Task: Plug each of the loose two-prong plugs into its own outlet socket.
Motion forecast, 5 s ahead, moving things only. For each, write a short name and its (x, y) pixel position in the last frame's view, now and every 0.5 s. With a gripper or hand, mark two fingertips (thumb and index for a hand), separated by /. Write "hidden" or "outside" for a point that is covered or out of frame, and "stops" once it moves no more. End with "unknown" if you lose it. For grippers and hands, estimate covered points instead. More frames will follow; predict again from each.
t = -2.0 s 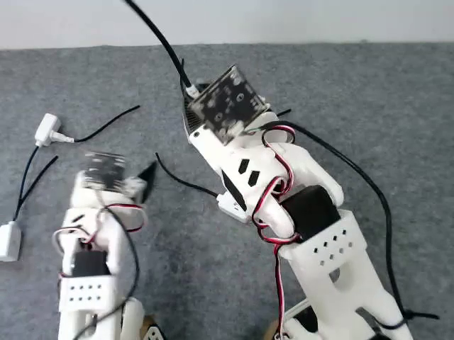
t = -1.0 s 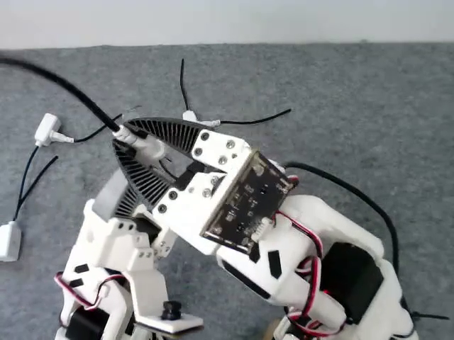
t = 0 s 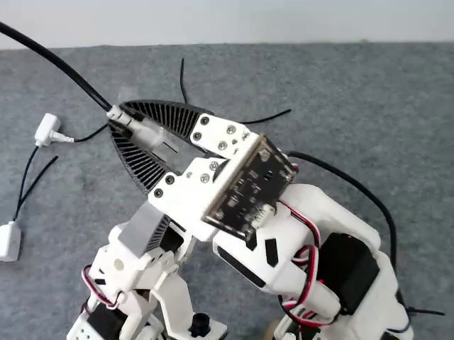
white two-prong plug with black cord: (132, 125) (152, 144) (159, 155) (169, 165) (182, 165) (191, 173) (203, 183) (201, 181) (195, 176) (181, 162) (161, 138)
left gripper: (167, 183)/(189, 187) (164, 180)/(183, 187) (157, 162)/(178, 173) (155, 156)/(176, 173) (140, 144)/(170, 148) (82, 152)/(125, 158) (80, 178)/(128, 187) (83, 184)/(133, 192) (84, 185)/(134, 192) (87, 186)/(138, 193) (130, 166)/(178, 184)
right gripper: (110, 121)/(121, 104) (131, 141)/(141, 125) (154, 159)/(165, 144) (172, 174)/(183, 160) (188, 175)/(199, 161) (193, 179)/(204, 167) (203, 185)/(214, 174) (202, 183)/(211, 172) (198, 180)/(206, 169) (186, 168)/(193, 157) (163, 143)/(171, 130)

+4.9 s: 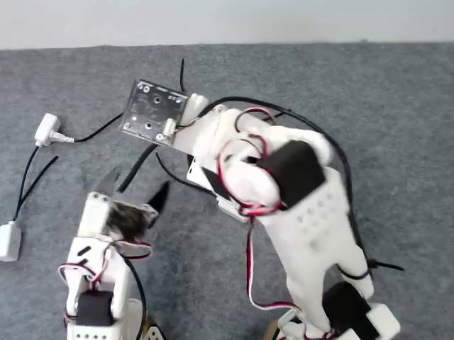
white two-prong plug with black cord: (163, 138) (155, 138) (144, 167) (117, 199) (88, 226) stops
left gripper: (118, 167)/(169, 181) (175, 159)/(213, 197) (174, 164)/(211, 206) (169, 164)/(206, 201) (146, 161)/(187, 186) (69, 176)/(123, 176) (15, 211)/(65, 203) (1, 222)/(41, 216) (0, 232)/(28, 225) (0, 240)/(15, 232) (0, 244)/(3, 235)
right gripper: (165, 143)/(173, 130) (156, 143)/(165, 130) (142, 167)/(149, 153) (141, 175)/(148, 161) (150, 170)/(157, 156) (155, 156)/(163, 141) (92, 205)/(93, 184) (65, 231)/(64, 208) (59, 235)/(57, 213) (55, 235)/(54, 217) (55, 232)/(55, 224)

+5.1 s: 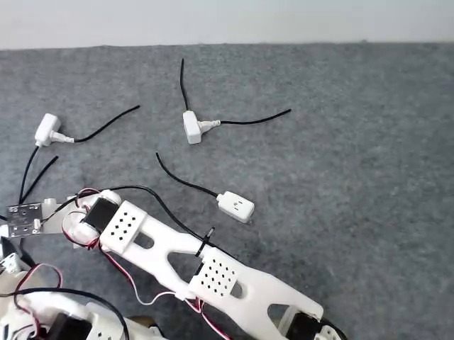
white two-prong plug with black cord: (88, 226) (87, 227) (83, 229) (71, 237) (71, 235) (71, 219) (81, 190) (91, 160) (98, 141) (94, 157) (95, 161)
left gripper: (0, 244)/(3, 235) (0, 245)/(4, 237) (0, 245)/(3, 236) (0, 243)/(0, 234) (0, 243)/(0, 234) (9, 239)/(12, 233) (55, 218)/(74, 229) (101, 197)/(136, 224) (140, 186)/(190, 226) (145, 206)/(204, 252) (145, 204)/(200, 244)
right gripper: (55, 232)/(55, 224) (57, 234)/(57, 225) (59, 235)/(58, 227) (64, 242)/(62, 232) (65, 239)/(64, 229) (72, 225)/(72, 213) (82, 198)/(84, 180) (92, 172)/(96, 147) (99, 154)/(104, 126) (97, 169)/(99, 144) (100, 173)/(102, 147)

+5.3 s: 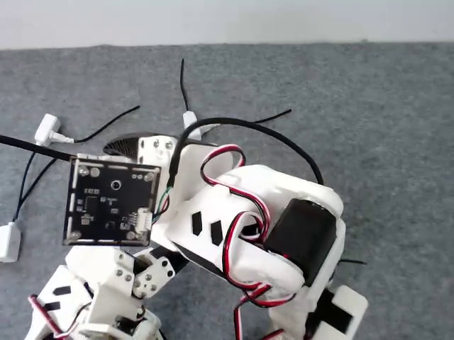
white two-prong plug with black cord: (96, 163) (102, 167) (108, 170) (113, 174) (147, 186) (175, 195) (183, 192) (191, 188) (198, 185) stops
left gripper: (145, 202)/(197, 239) (147, 201)/(201, 244) (149, 200)/(204, 248) (151, 198)/(207, 252) (151, 177)/(201, 227) (152, 163)/(197, 208) (160, 173)/(202, 212) (168, 183)/(207, 216) (173, 193)/(211, 223) (169, 202)/(210, 238) (166, 210)/(209, 251)
right gripper: (102, 176)/(104, 149) (108, 179)/(112, 151) (114, 183)/(120, 153) (121, 187)/(128, 156) (151, 198)/(162, 168) (176, 206)/(191, 178) (181, 203)/(195, 176) (187, 200)/(199, 174) (191, 198)/(203, 172) stops

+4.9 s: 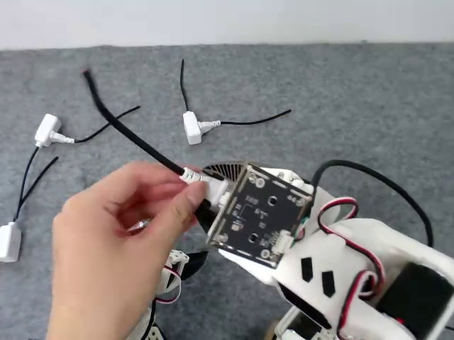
white two-prong plug with black cord: (201, 183) (196, 185) (192, 188) (189, 191) (185, 190) (175, 176) (165, 162) (166, 148) (180, 148) (187, 154) (189, 150)
left gripper: (166, 210)/(209, 251) (166, 210)/(209, 251) (166, 210)/(209, 251) (166, 210)/(209, 251) (166, 210)/(209, 251) (166, 210)/(209, 251) (166, 210)/(209, 251) (163, 209)/(206, 249) (146, 207)/(192, 241) (138, 205)/(178, 232) (150, 193)/(192, 219)
right gripper: (193, 198)/(204, 169) (186, 197)/(196, 168) (182, 198)/(192, 171) (181, 201)/(192, 179) (179, 201)/(191, 183) (172, 185)/(181, 169) (165, 170)/(171, 154) (169, 156)/(173, 141) (184, 155)/(187, 142) (191, 161)/(194, 148) (190, 158)/(195, 144)
human left hand: (202, 186)/(196, 172) (195, 190)/(196, 173) (176, 199)/(183, 180) (141, 213)/(149, 196) (113, 225)/(121, 208) outside outside outside outside outside outside

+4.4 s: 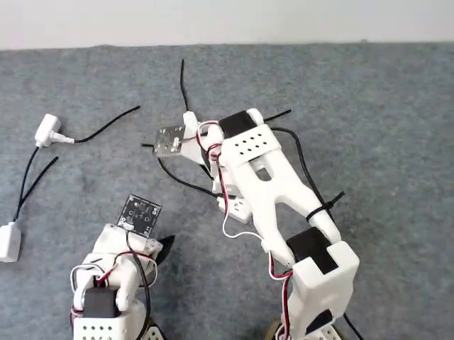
white two-prong plug with black cord: (187, 154) (188, 151) (189, 148) (189, 146) (181, 151) (173, 156) (174, 175) (187, 231) (186, 253) (185, 261) (185, 261)
left gripper: (136, 207)/(175, 235) (148, 195)/(189, 222) (159, 184)/(203, 208) (168, 173)/(214, 196) (165, 163)/(211, 194) (162, 153)/(209, 191) (158, 143)/(204, 187) (162, 144)/(205, 187) (180, 157)/(220, 191) (189, 163)/(226, 193) (187, 164)/(226, 193)
right gripper: (192, 161)/(194, 149) (190, 158)/(195, 145) (189, 155)/(196, 141) (187, 154)/(196, 139) (179, 159)/(188, 144) (172, 164)/(181, 149) (172, 173)/(182, 155) (190, 182)/(202, 163) (199, 165)/(213, 148) (203, 157)/(219, 140) (204, 157)/(220, 141)

